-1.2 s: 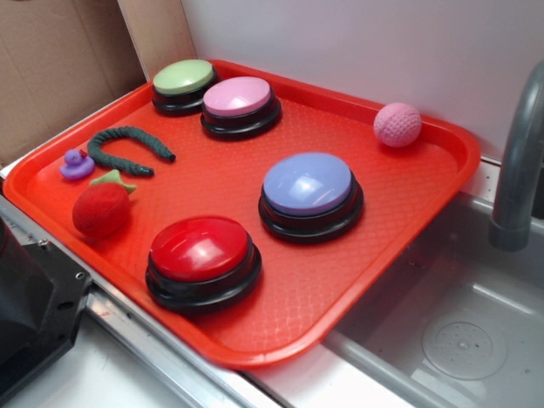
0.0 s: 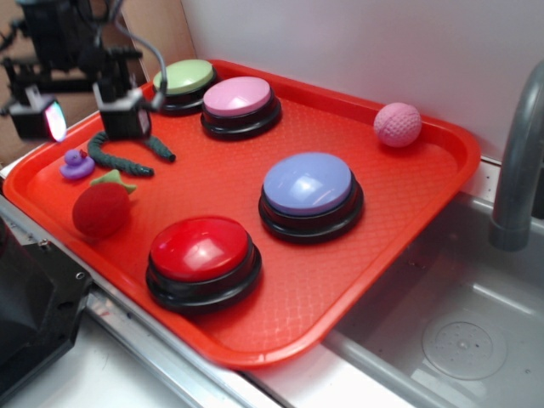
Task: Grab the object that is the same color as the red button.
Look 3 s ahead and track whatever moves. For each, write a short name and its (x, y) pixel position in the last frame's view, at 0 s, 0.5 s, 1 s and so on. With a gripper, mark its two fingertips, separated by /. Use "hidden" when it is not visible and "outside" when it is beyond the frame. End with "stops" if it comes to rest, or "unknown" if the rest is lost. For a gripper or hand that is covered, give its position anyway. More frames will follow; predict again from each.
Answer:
red plush strawberry: (102, 207) (102, 209) (99, 215) (95, 204) (68, 107) (84, 70) (101, 33)
robot's right gripper: (61, 141)/(130, 141) (64, 203)/(121, 206) (85, 223)/(127, 228) (84, 218)/(117, 223) (63, 112)/(96, 117) (56, 39)/(88, 43) (94, 20)/(124, 26)

